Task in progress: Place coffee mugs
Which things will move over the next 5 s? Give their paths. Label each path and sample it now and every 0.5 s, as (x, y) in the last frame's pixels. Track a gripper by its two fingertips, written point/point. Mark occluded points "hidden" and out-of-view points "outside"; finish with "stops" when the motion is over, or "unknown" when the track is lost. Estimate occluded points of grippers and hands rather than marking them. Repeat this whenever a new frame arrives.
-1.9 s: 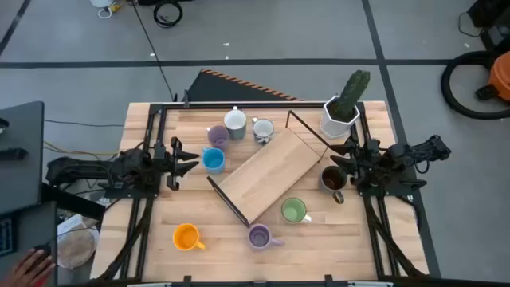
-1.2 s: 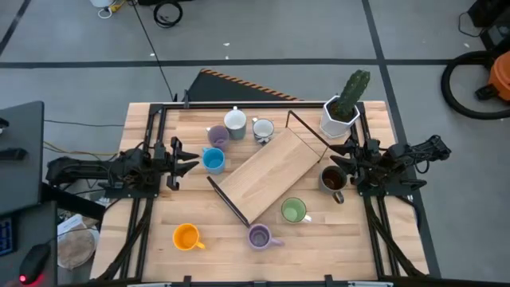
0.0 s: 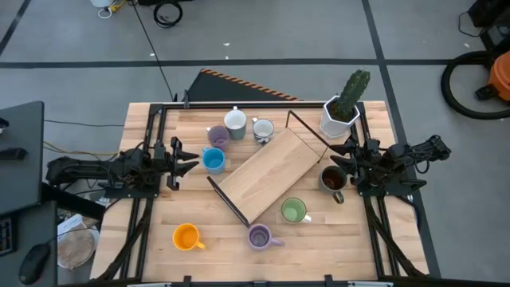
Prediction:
robot's left gripper: (200, 155)/(199, 162) (200, 156)/(199, 162) (199, 155)/(199, 161) (191, 147)/(190, 153) (195, 143)/(195, 148) (200, 132)/(202, 137) (202, 126)/(204, 131) (201, 121)/(205, 126) stops
robot's right gripper: (330, 156)/(329, 146) (330, 156)/(329, 146) (330, 156)/(329, 146) (344, 142)/(345, 130) (335, 136)/(338, 126) (319, 148)/(324, 137) (320, 178)/(325, 169) (324, 187)/(329, 177) (325, 192)/(332, 181) (328, 189)/(330, 183) (329, 192)/(329, 190)

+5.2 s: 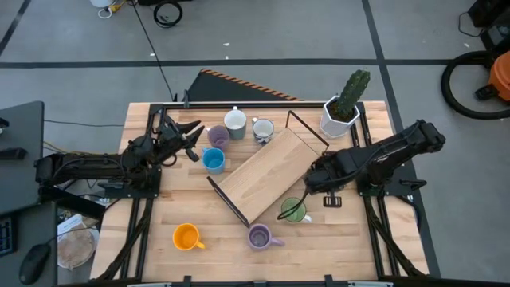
dark gray mug: (335, 177) (319, 161) (315, 157) (315, 157) (315, 155) (314, 154) (313, 154) (312, 153) stops
robot's left gripper: (201, 121)/(205, 126) (202, 122)/(206, 127) (202, 122)/(206, 127) (202, 122)/(206, 127) (203, 123)/(206, 128) (200, 114)/(204, 119) (223, 115)/(227, 120) (233, 120)/(235, 125) (239, 124)/(241, 130) (246, 123)/(247, 129) (256, 122)/(257, 128)
robot's right gripper: (325, 183)/(325, 180) (314, 166)/(313, 164) (311, 165)/(311, 163) (312, 166)/(312, 162) (309, 165)/(309, 159) (310, 165)/(310, 158) (310, 165)/(311, 159) (308, 163)/(311, 158) (306, 162)/(309, 154) (296, 152)/(301, 140) (294, 153)/(298, 141)

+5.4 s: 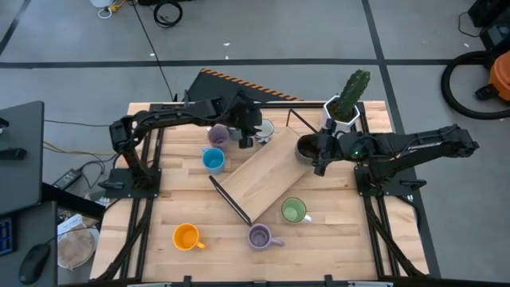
white patterned mug: (263, 132) (263, 132) (263, 132) (263, 132) (263, 132) (263, 132) (263, 132) (263, 132) (270, 130) (280, 132) (283, 136)
robot's left gripper: (262, 125)/(262, 131) (261, 127)/(261, 133) (264, 131)/(263, 137) (262, 133)/(259, 143) (263, 136)/(259, 144) (263, 134)/(258, 142) (260, 135)/(257, 139) (257, 133)/(256, 134) (265, 128)/(264, 129) (278, 135)/(277, 137) (276, 143)/(275, 145)
robot's right gripper: (299, 150)/(302, 137) (296, 157)/(299, 144) (298, 160)/(301, 147) (299, 161)/(302, 148) (299, 163)/(301, 151) (299, 166)/(301, 154) (299, 166)/(301, 154) (300, 165)/(302, 153) (305, 169)/(308, 157) stops

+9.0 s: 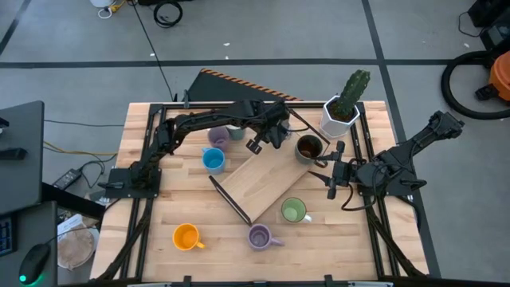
robot's left gripper: (275, 135)/(274, 136) (276, 131)/(275, 132) (274, 135)/(273, 137) (274, 139)/(273, 141) (276, 140)/(275, 141) (275, 141)/(274, 143) (280, 138)/(276, 143) (285, 133)/(281, 140) (285, 131)/(281, 138) (261, 124)/(259, 132) (250, 117)/(250, 125)

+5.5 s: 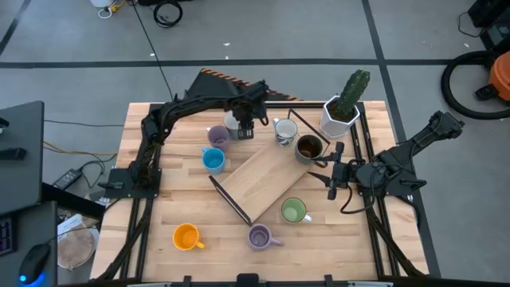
pale gray mug: (235, 124) (235, 124) (235, 124) (235, 124) (235, 123) (241, 120) (249, 123) (247, 125) (240, 125) stops
robot's left gripper: (250, 120)/(251, 127) (244, 114)/(248, 121) (240, 118)/(246, 127) (240, 119)/(245, 127) (242, 124)/(245, 128) (246, 125)/(247, 126) (250, 131)/(251, 132) (250, 136)/(250, 138) (244, 128)/(245, 129) (248, 132)/(249, 133) (250, 132)/(251, 133)

